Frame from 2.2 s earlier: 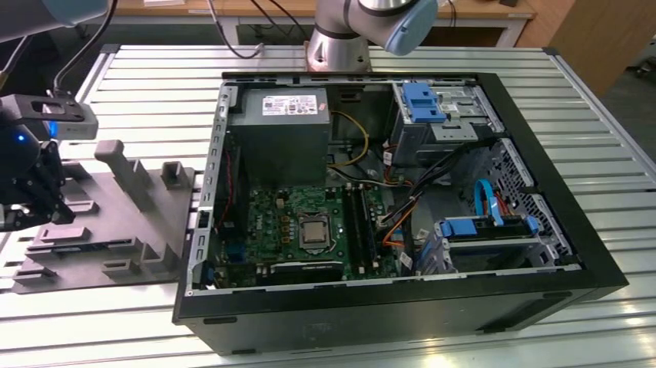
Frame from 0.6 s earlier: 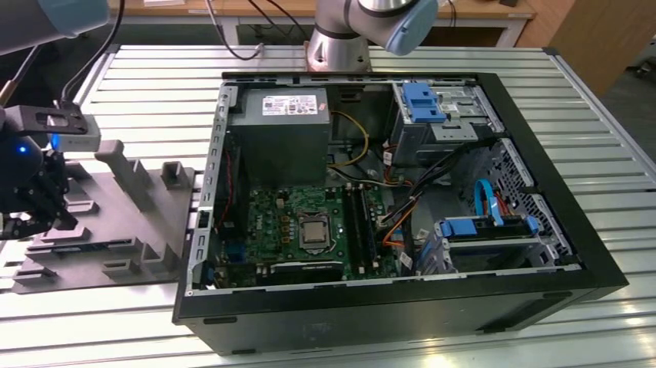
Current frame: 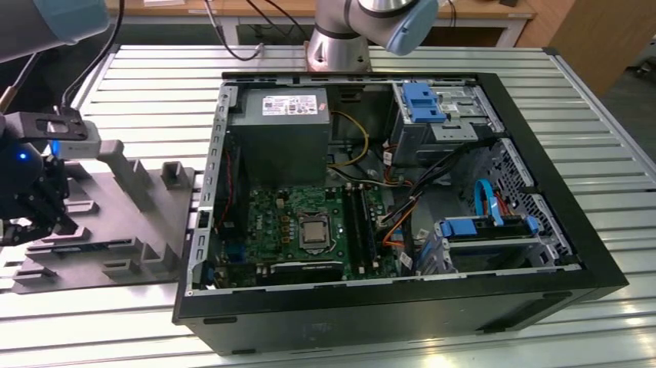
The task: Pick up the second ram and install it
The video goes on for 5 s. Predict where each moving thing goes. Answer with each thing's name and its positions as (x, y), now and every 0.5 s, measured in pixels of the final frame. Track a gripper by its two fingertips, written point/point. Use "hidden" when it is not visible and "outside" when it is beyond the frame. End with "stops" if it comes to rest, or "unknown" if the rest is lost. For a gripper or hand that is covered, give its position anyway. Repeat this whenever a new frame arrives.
gripper: (76, 239)/(76, 239) (77, 242)/(77, 242) (77, 246)/(77, 247) (79, 249)/(79, 249) (80, 251)/(80, 251) (81, 250)/(80, 251) (82, 247)/(79, 255) stops

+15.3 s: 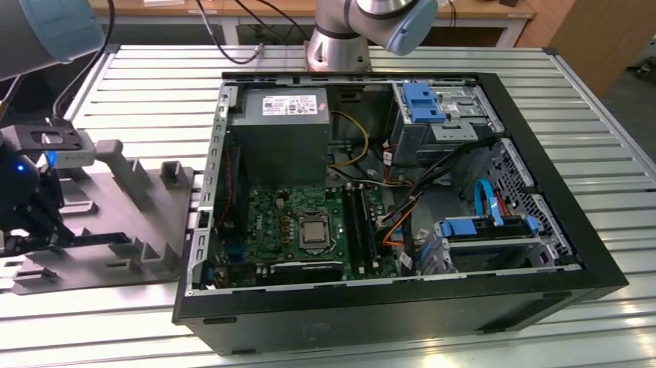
RAM stick: (74, 241) (69, 236) (64, 231) (58, 227) (53, 222) (47, 217) (42, 213) (36, 209) (29, 204) (23, 199) (16, 194)
gripper: (74, 248)/(73, 249) (67, 243)/(67, 244) (61, 238)/(61, 240) (55, 234)/(55, 235) (50, 230)/(49, 231) (44, 225)/(43, 226) (39, 221)/(39, 223) (34, 218)/(33, 219) (29, 213)/(28, 214) (23, 208)/(22, 210) (17, 204)/(16, 205)

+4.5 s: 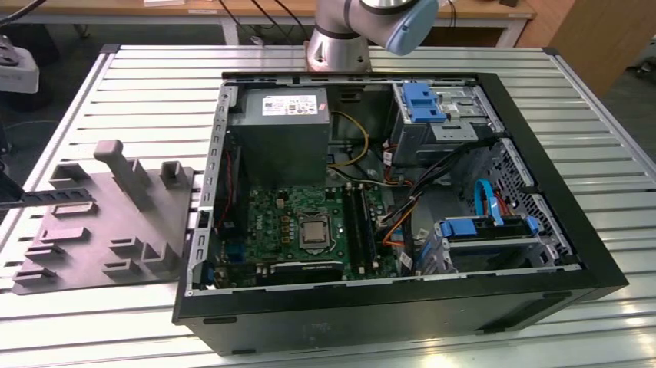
RAM stick: (23, 199) (16, 194) (10, 187) (7, 179) (3, 171) (0, 164) (0, 155) (0, 146) (0, 143) stops
gripper: (23, 208)/(22, 210) (17, 204)/(16, 205) (9, 198)/(8, 199) outside outside outside outside outside outside stops

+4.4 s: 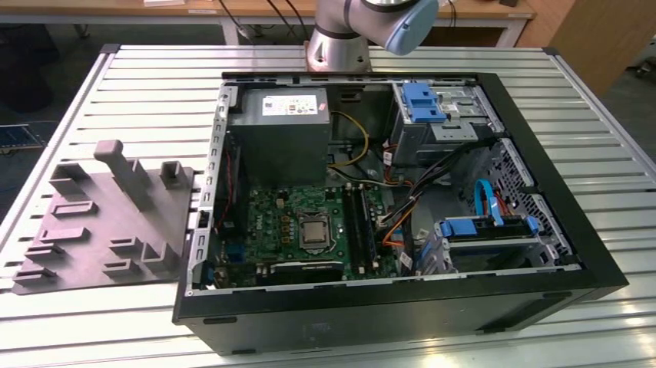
RAM stick: (0, 141) (0, 141) (0, 140) (0, 140) (2, 140) (8, 139) (24, 138) (42, 138) (60, 137) (80, 136) (101, 136)
gripper: outside outside outside outside outside (2, 150)/(1, 151) (19, 149)/(18, 151) (37, 149)/(36, 150) (53, 148)/(53, 150) (73, 147)/(73, 149) (94, 146)/(93, 148)

